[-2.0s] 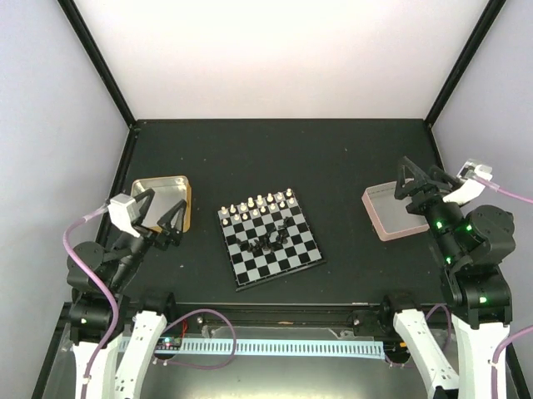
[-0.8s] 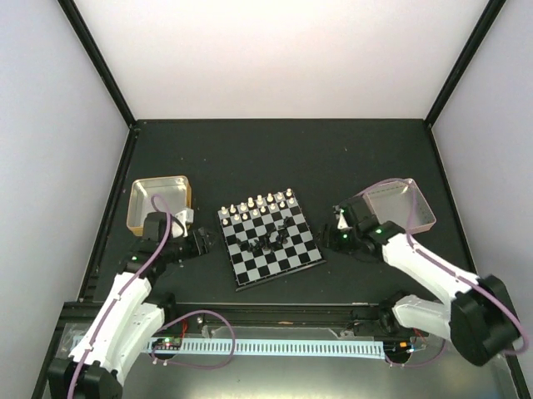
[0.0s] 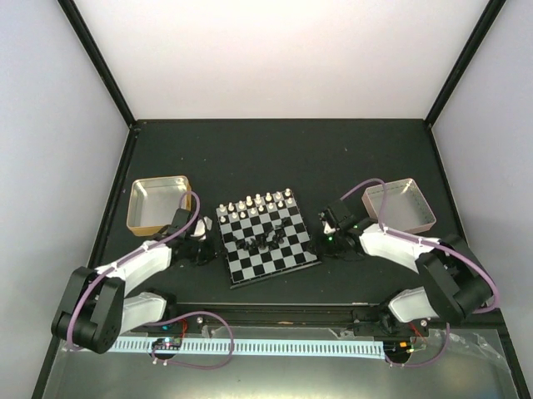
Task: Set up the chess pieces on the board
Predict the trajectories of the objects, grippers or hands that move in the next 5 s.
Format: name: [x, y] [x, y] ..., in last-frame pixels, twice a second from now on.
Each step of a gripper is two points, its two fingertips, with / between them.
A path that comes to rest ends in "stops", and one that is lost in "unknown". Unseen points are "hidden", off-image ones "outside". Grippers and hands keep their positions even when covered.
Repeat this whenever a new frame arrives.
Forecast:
chessboard: [265, 237] [267, 228] stops
black pawn: [236, 240] [238, 230] [239, 229] [239, 229] hidden hidden hidden hidden hidden hidden hidden
black pawn: [247, 246] [248, 237] [250, 235] [250, 235] [250, 235] [250, 235] hidden hidden hidden hidden hidden
black pawn: [241, 244] [242, 235] [244, 234] [244, 234] [244, 234] [244, 234] hidden hidden hidden hidden hidden
black rook: [243, 242] [244, 233] [246, 231] [246, 231] hidden hidden hidden hidden hidden hidden hidden
left gripper: [217, 247]/[218, 257] [218, 237]/[220, 247] [218, 233]/[220, 244] [198, 209]/[203, 225] [187, 209]/[190, 228] [187, 210]/[191, 228] [186, 211]/[190, 227] stops
right gripper: [310, 241]/[312, 251] [310, 231]/[312, 242] [298, 220]/[302, 231] [250, 224]/[257, 228] [235, 230]/[242, 232] [235, 229]/[241, 231] [235, 239]/[241, 240] [236, 247]/[241, 248] [237, 254]/[243, 254] [237, 254]/[245, 254] [247, 255]/[255, 255]

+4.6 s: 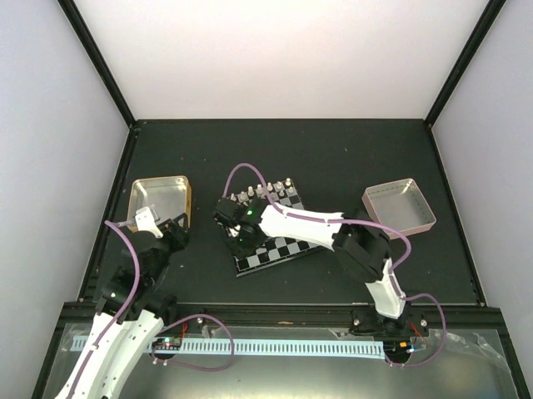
left gripper: [184, 214]/[188, 224] [185, 214]/[189, 224] [186, 214]/[189, 224] [187, 214]/[190, 223] [211, 217]/[212, 224] [234, 224]/[234, 230] [249, 233]/[249, 237] [249, 232]/[249, 236] [252, 234]/[251, 242] [255, 236]/[252, 247] [257, 238]/[253, 251]
right gripper: [237, 254]/[245, 254] [248, 256]/[256, 255] [259, 258]/[267, 257] [261, 259]/[270, 259] [264, 250]/[270, 254] [260, 241]/[263, 247] [252, 236]/[252, 241] [248, 236]/[248, 242] [268, 233]/[268, 244] [289, 231]/[288, 246] [303, 229]/[302, 247]

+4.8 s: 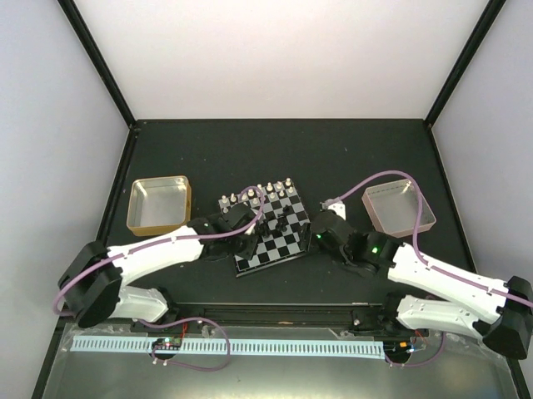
left gripper: [257, 238]/[253, 251] [257, 239]/[253, 252] [257, 241]/[252, 253] [245, 234]/[242, 246] [223, 220]/[223, 233] [202, 207]/[205, 220] stops
right gripper: [303, 229]/[302, 247] [302, 230]/[302, 248] [302, 231]/[301, 248] [289, 233]/[290, 247] [268, 235]/[272, 243] [246, 238]/[255, 240] [243, 238]/[251, 240] [242, 239]/[249, 240] [245, 240]/[251, 240] [253, 245]/[259, 245] [255, 251]/[261, 250]

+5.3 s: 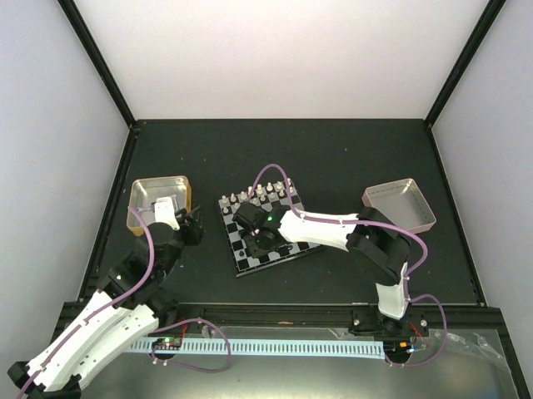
black rook: hidden hidden [246, 231] hidden hidden hidden hidden [262, 222] [263, 220] [265, 215] hidden
left gripper: [201, 206]/[203, 219] [226, 212]/[225, 228] [247, 219]/[243, 235] [252, 225]/[246, 237] [251, 228]/[243, 235] [249, 229]/[243, 235] [257, 224]/[254, 229] [263, 220]/[262, 225] [264, 219]/[263, 226] [252, 213]/[250, 224] [214, 200]/[214, 211]
right gripper: [254, 252]/[262, 251] [266, 244]/[271, 251] [278, 236]/[280, 249] [281, 234]/[284, 246] [282, 232]/[285, 244] [284, 228]/[286, 242] [271, 220]/[272, 230] [262, 215]/[263, 222] [262, 215]/[262, 221] [263, 212]/[264, 217] [250, 251]/[253, 256]

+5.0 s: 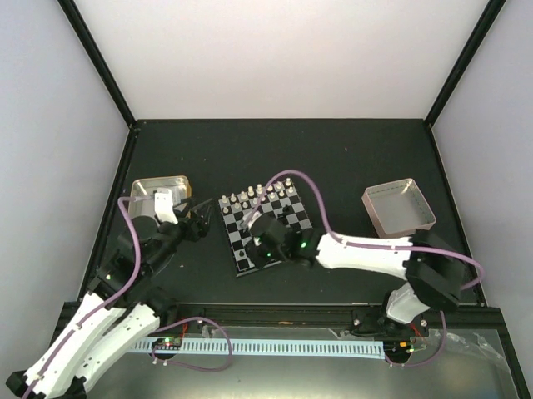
left gripper: [212, 199]/[212, 209] [187, 203]/[204, 208] [177, 204]/[200, 208] [176, 204]/[200, 208] [178, 204]/[202, 208] [194, 207]/[215, 210] [219, 206]/[229, 212] [226, 204]/[230, 209] stops
right gripper: [249, 254]/[252, 259] [241, 261]/[246, 265] [238, 263]/[244, 267] [238, 263]/[244, 267] [237, 263]/[243, 269] [261, 232]/[268, 238] [273, 228]/[281, 229] [275, 226]/[285, 225] [273, 224]/[283, 223] [274, 224]/[282, 223] [271, 230]/[279, 229]

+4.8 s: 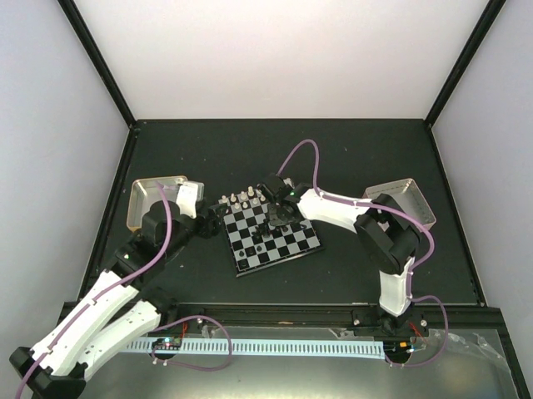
left gripper: [225, 203]/[229, 209] [218, 200]/[221, 206] [212, 197]/[214, 204] [212, 197]/[214, 204] [212, 197]/[214, 204] [212, 197]/[214, 204] [212, 197]/[214, 204] [212, 197]/[214, 204] [212, 197]/[214, 204] [218, 201]/[220, 207] [230, 207]/[232, 214]
right gripper: [273, 224]/[281, 223] [268, 242]/[275, 241] [262, 260]/[269, 259] [261, 261]/[269, 258] [264, 255]/[272, 252] [264, 253]/[272, 251] [262, 243]/[270, 241] [259, 239]/[268, 238] [259, 242]/[267, 240] [257, 241]/[263, 241] [253, 237]/[257, 241]

